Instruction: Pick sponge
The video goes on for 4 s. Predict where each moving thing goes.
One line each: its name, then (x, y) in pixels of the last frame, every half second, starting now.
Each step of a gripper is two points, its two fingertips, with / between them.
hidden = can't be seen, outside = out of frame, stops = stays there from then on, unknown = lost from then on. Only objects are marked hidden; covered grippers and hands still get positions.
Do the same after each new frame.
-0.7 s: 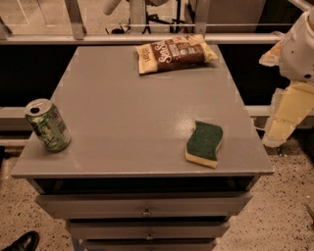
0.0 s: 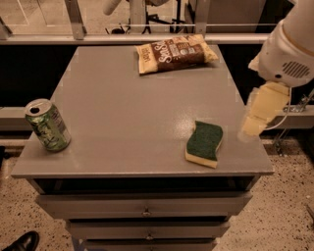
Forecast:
green and yellow sponge: (204, 144) (204, 144) (204, 144) (204, 144) (204, 144) (204, 144) (208, 138) (212, 121) (212, 88)
robot gripper: (245, 138)/(251, 66) (219, 146)/(233, 81) (193, 154)/(215, 95) (176, 164)/(202, 110) (184, 169)/(207, 121) (191, 163)/(213, 126) (197, 155)/(219, 122) (201, 138)/(224, 106) (201, 107)/(227, 74)

